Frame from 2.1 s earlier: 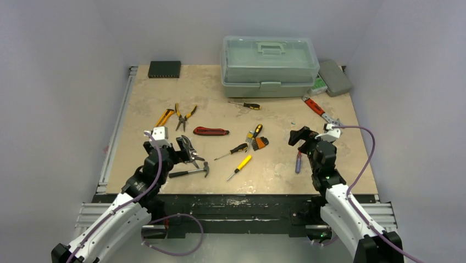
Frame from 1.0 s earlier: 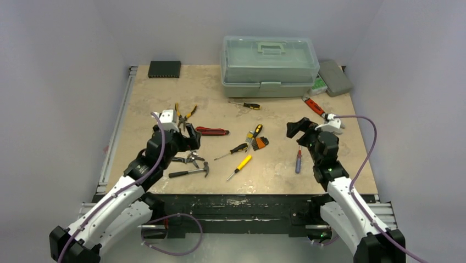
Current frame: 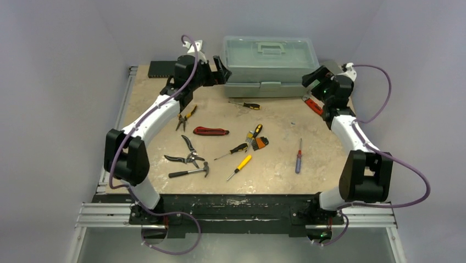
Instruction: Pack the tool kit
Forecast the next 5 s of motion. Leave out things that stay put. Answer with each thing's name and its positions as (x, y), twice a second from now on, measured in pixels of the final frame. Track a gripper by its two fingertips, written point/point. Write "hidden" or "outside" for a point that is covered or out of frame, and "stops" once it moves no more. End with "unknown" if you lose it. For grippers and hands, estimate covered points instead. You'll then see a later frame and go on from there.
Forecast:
translucent green toolbox: (270, 67) (270, 67) (269, 68) (269, 72) (271, 76) stops
long black-and-yellow screwdriver: (245, 105) (245, 105) (245, 105) (246, 106) (248, 109) (249, 111) stops
robot's left gripper: (213, 73)/(230, 72) (222, 57)/(238, 55) (225, 58)/(240, 55) (223, 72)/(237, 69) (231, 78)/(248, 79) (227, 69)/(245, 72) (220, 48)/(237, 49) (227, 41)/(242, 42) (224, 58)/(237, 56) (235, 76)/(246, 76) (233, 76)/(246, 78)
robot's right gripper: (304, 76)/(318, 88) (315, 55)/(327, 67) (307, 58)/(318, 68) (303, 70)/(314, 80) (308, 70)/(321, 81) (315, 72)/(328, 84) (315, 72)/(326, 87) (298, 79)/(310, 92) (292, 78)/(304, 91) (287, 81)/(299, 92) (286, 82)/(297, 93)

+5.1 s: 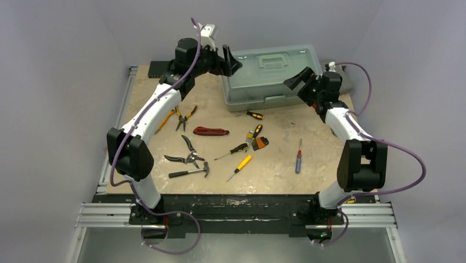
translucent green toolbox: (271, 78) (271, 78) (266, 79) (258, 81) (249, 82) (243, 83) (239, 85) stops
long black-and-yellow screwdriver: (249, 113) (249, 113) (248, 122) (251, 127) (254, 130) (255, 131) (255, 131) hidden hidden hidden hidden
short black-and-yellow screwdriver: (255, 135) (255, 135) (255, 139) (256, 142) (258, 145) (258, 146) (258, 146) hidden (258, 146) hidden hidden
yellow-handled screwdriver: (240, 167) (240, 167) (240, 167) (240, 167) (240, 167) (240, 167) (240, 167) (240, 167) (240, 167) (244, 164) (251, 159)
hex key set in orange holder: (258, 142) (258, 142) (258, 143) (260, 146) (262, 149) (263, 150) (263, 150) hidden hidden hidden hidden
robot's left gripper: (225, 60)/(241, 63) (223, 44)/(237, 46) (227, 62)/(235, 61) (225, 78)/(234, 79) (217, 87)/(228, 88) (212, 97)/(225, 99) (188, 98)/(207, 95) (176, 115)/(194, 110) (191, 139)/(207, 138) (204, 147)/(219, 148) (208, 147)/(222, 149)
robot's right gripper: (286, 82)/(297, 93) (285, 86)/(297, 96) (281, 95)/(292, 106) (275, 96)/(286, 107) (266, 103)/(279, 112) (262, 106)/(276, 113) (274, 106)/(293, 111) (239, 146)/(255, 145) (229, 154)/(246, 156) (236, 161)/(253, 164) (249, 161)/(251, 161)

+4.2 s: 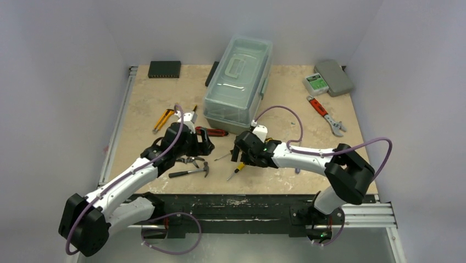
short black-and-yellow screwdriver: (258, 146) hidden hidden hidden (269, 118) stops
black-handled screwdriver: (232, 151) (230, 149) (228, 147) (228, 146) (228, 146) (227, 147) (227, 147) (225, 149) (216, 150) (203, 142) (199, 138)
yellow-handled screwdriver: (240, 167) (247, 162) (254, 157) (267, 137) (276, 124) (278, 120) (278, 120) (278, 120) (278, 120) hidden (282, 120)
hex key set in orange holder: hidden hidden (268, 151) (271, 151) (272, 151) (272, 151) (272, 151) (272, 151) (271, 148) (267, 140) (266, 138)
red utility knife: (210, 131) (210, 131) (210, 131) (210, 131) (210, 131) (210, 131) (210, 131) (210, 131) (206, 130) (191, 127) (185, 127)
robot's left gripper: (198, 146)/(213, 146) (207, 146)/(221, 147) (209, 150)/(223, 152) (211, 151)/(224, 153) (216, 152)/(229, 155) (219, 149)/(232, 154) (224, 147)/(236, 153) (226, 148)/(227, 148) (215, 149)/(216, 149) (202, 143)/(202, 143) (199, 139)/(200, 139)
robot's right gripper: (235, 157)/(252, 161) (242, 162)/(250, 163) (254, 151)/(256, 152) (269, 132)/(271, 132) (274, 113)/(286, 120) (276, 115)/(294, 122) (278, 131)/(297, 136) (267, 146)/(286, 149) (265, 152)/(283, 156) (264, 136)/(274, 138) (279, 120)/(289, 125)

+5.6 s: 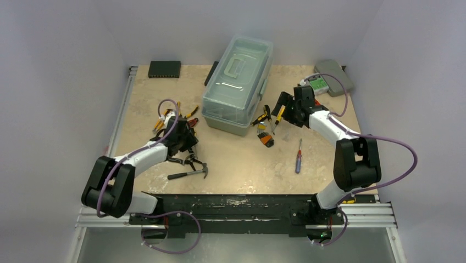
long black-and-yellow screwdriver: (256, 123) (256, 123) (256, 123) (256, 123) (259, 126) (263, 129) stops
short black-and-yellow screwdriver: (269, 118) (269, 118) (269, 118) (270, 119) (275, 120) (281, 121) stops
yellow-handled screwdriver: (280, 118) (280, 118) (280, 118) (279, 119) hidden hidden (294, 120) stops
robot's left gripper: (192, 143)/(197, 140) (185, 136)/(196, 130) (180, 127)/(193, 120) (174, 113)/(188, 105) (183, 106)/(195, 98) (183, 104)/(195, 96) (180, 100)/(192, 93) (176, 100)/(189, 93) (176, 105)/(189, 98) stops
robot's right gripper: (273, 113)/(288, 121) (266, 113)/(281, 121) (258, 109)/(270, 116) (255, 108)/(259, 111) (252, 116)/(255, 118) (267, 120)/(270, 122) (269, 114)/(285, 123) (277, 113)/(292, 125) (262, 115)/(278, 126) (259, 119)/(272, 129) (266, 125)/(279, 132)

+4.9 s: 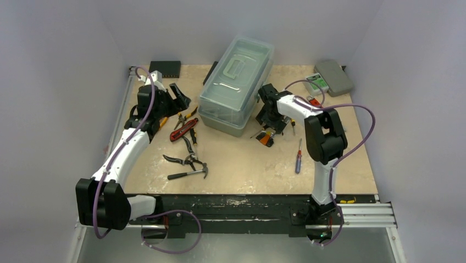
long black-and-yellow screwdriver: (264, 128) (270, 130) (273, 130) (273, 130) (273, 130) (275, 125) stops
hex key set in orange holder: (266, 138) (268, 140) (268, 140) (268, 140) (269, 141) (275, 143) stops
robot's left gripper: (175, 105)/(189, 100) (175, 106)/(188, 100) (174, 105)/(188, 99) (174, 105)/(188, 99) (174, 105)/(188, 100) (178, 107)/(192, 102) (186, 96)/(201, 90) (197, 83)/(210, 77) (207, 91)/(216, 85) (207, 109)/(219, 106) (213, 133)/(225, 132)
robot's right gripper: (263, 124)/(276, 132) (274, 126)/(286, 131) (276, 125)/(294, 130) (260, 137)/(271, 136) (259, 143)/(259, 143) (274, 134)/(274, 134) (266, 117)/(280, 122) (258, 102)/(270, 110) (250, 105)/(260, 112) (254, 120)/(265, 126) (257, 128)/(271, 133)

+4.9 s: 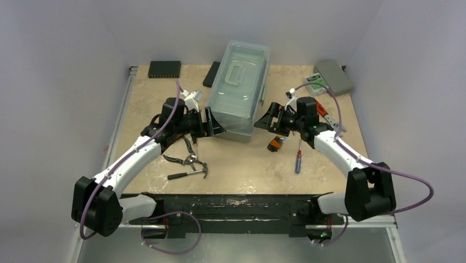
translucent green toolbox: (238, 91) (238, 91) (237, 91) (236, 94) (236, 100) (236, 105) (252, 109) (262, 109) (263, 109) (242, 108) (218, 110)
long black-and-yellow screwdriver: (275, 124) (275, 124) (275, 124) (275, 124) (275, 124) (275, 125) (285, 126) (294, 126) stops
yellow-handled screwdriver: (293, 120) (293, 120) (293, 120) (293, 120) (293, 120) (293, 120) (299, 120) hidden (310, 119) hidden hidden
hex key set in orange holder: (277, 142) (277, 142) (277, 142) (277, 142) (277, 142) (277, 142) (280, 141) hidden (288, 140) stops
robot's left gripper: (213, 131)/(225, 130) (198, 118)/(213, 117) (205, 93)/(221, 90) (210, 91)/(225, 88) (207, 106)/(221, 104) (209, 121)/(222, 120) (227, 125)/(240, 125) (239, 124)/(252, 124) (241, 121)/(254, 122) (220, 124)/(233, 124) (197, 128)/(212, 125)
robot's right gripper: (255, 124)/(268, 129) (260, 118)/(275, 124) (259, 86)/(274, 94) (246, 81)/(261, 90) (243, 96)/(258, 103) (246, 107)/(261, 113) (267, 108)/(281, 114) (278, 107)/(294, 115) (276, 107)/(291, 114) (256, 108)/(271, 113) (227, 106)/(243, 109)

